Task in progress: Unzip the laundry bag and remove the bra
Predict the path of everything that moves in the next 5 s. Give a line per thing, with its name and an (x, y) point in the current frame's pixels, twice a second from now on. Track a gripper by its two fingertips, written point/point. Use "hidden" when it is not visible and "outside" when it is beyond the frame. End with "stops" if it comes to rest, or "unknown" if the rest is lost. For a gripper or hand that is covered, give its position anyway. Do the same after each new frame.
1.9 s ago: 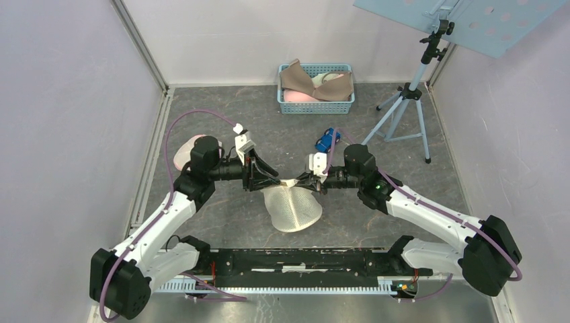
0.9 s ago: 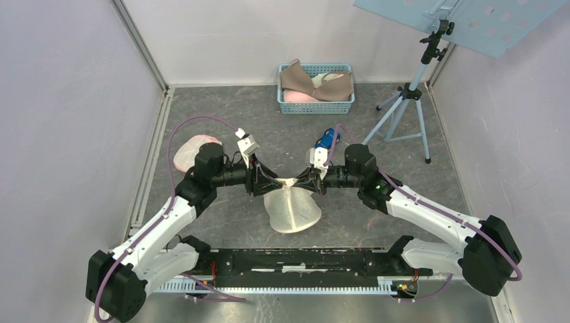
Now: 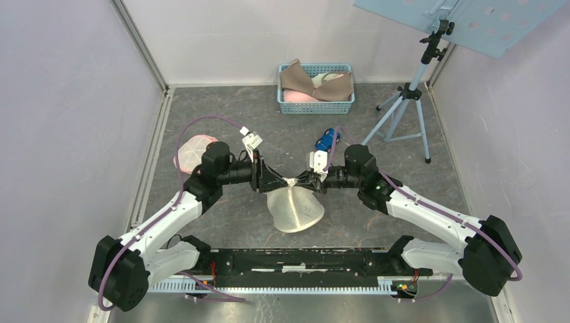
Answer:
white mesh laundry bag: (295, 207) (294, 210) (293, 212) (290, 213) (285, 213) (283, 215) (282, 215) (282, 213) (285, 211) stops
robot's left gripper: (284, 178)/(288, 183) (285, 180)/(289, 184) (292, 182)/(293, 183) (287, 187)/(287, 187) (286, 189)/(286, 189) (284, 188)/(284, 188) (284, 190)/(284, 190) (281, 183)/(283, 187) (284, 182)/(286, 185) (288, 180)/(290, 182) (290, 179)/(291, 180)
robot's right gripper: (290, 183)/(290, 182) (291, 183)/(291, 183) (291, 183)/(291, 182) (293, 200)/(291, 185) (290, 194)/(290, 187) (289, 201)/(287, 186) (287, 192)/(287, 189) (286, 189)/(286, 189) (287, 187)/(287, 187) stops

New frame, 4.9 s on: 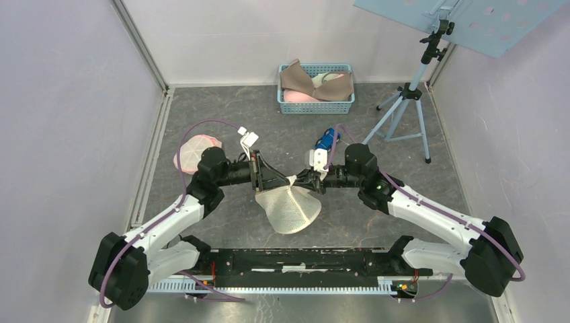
white mesh laundry bag: (289, 207) (286, 213) (284, 214) (286, 211) (282, 221) (283, 218) (283, 215) stops
robot's left gripper: (290, 179)/(291, 181) (288, 184)/(288, 184) (288, 184)/(288, 184) (291, 186)/(291, 187) (293, 175)/(293, 176) (280, 177)/(282, 185) (282, 185)/(285, 195) (284, 185)/(286, 190) stops
robot's right gripper: (288, 183)/(288, 183) (292, 197)/(291, 184) (292, 195)/(291, 187) (288, 190)/(288, 189) (286, 203)/(285, 202) (288, 198)/(288, 197) (285, 195)/(285, 194) stops

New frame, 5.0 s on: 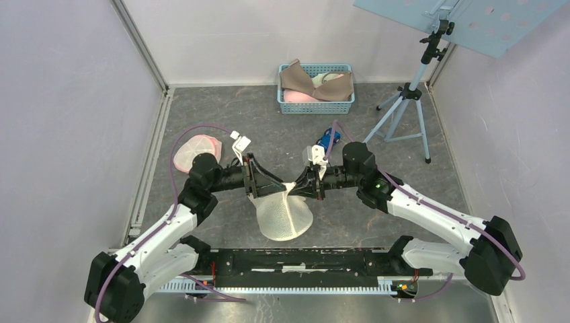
white mesh laundry bag: (281, 213) (284, 211) (279, 211) (269, 212) (265, 212) (266, 211) (266, 212) (269, 215) stops
robot's right gripper: (286, 192)/(286, 191) (287, 189)/(287, 189) (287, 188)/(287, 187) (298, 190)/(298, 177) (296, 196)/(296, 190) (291, 208)/(290, 188) (284, 197)/(284, 197) (285, 196)/(285, 196) (285, 196)/(285, 196) (285, 195)/(285, 195) (282, 201)/(282, 201)

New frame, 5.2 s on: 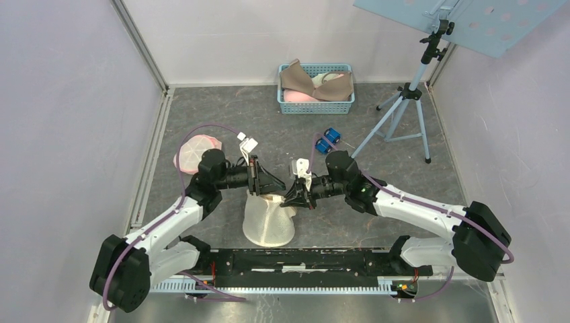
white mesh laundry bag: (269, 220) (273, 218) (276, 220) (275, 220) (274, 219) (269, 216) (264, 212) stops
robot's left gripper: (285, 185)/(286, 187) (272, 181)/(274, 188) (272, 190)/(274, 196) (278, 189)/(280, 193) (279, 188)/(280, 191) (274, 184)/(276, 191) stops
robot's right gripper: (280, 202)/(280, 202) (283, 197)/(283, 197) (283, 197)/(283, 197) (282, 196)/(282, 196) (283, 198)/(283, 193) (294, 190)/(294, 182) (286, 191)/(287, 189) (285, 190)/(285, 188) stops

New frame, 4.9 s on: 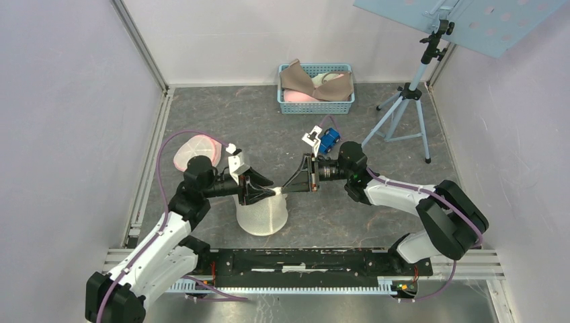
white mesh laundry bag: (262, 211) (263, 212) (261, 210) (259, 207) (263, 202) (263, 200) (262, 199) (263, 196) (264, 192) stops
robot's left gripper: (274, 183)/(275, 192) (273, 184)/(275, 193) (271, 182)/(273, 191) (269, 180)/(272, 189) (262, 176)/(268, 193) (257, 183)/(261, 201) (263, 190)/(263, 190) (266, 182)/(266, 182) (256, 176)/(258, 192) (265, 189)/(266, 197) (261, 189)/(261, 189)
robot's right gripper: (281, 191)/(281, 189) (281, 189)/(281, 189) (286, 185)/(286, 185) (289, 184)/(289, 184) (283, 189)/(283, 189) (279, 194)/(279, 194) (281, 185)/(281, 185) (294, 175)/(294, 175) (286, 189)/(286, 189) (280, 190)/(280, 190) (286, 181)/(286, 181)

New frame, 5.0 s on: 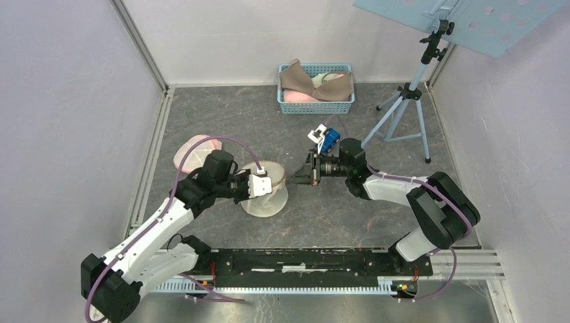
robot's left gripper: (261, 189)/(261, 189) (263, 178)/(265, 190) (268, 189)/(268, 190) (262, 183)/(262, 184) (273, 173)/(275, 190) (272, 187)/(272, 187) (263, 176)/(264, 177) (276, 172)/(278, 185) (277, 183)/(277, 183) (269, 172)/(272, 183) (281, 179)/(282, 185)

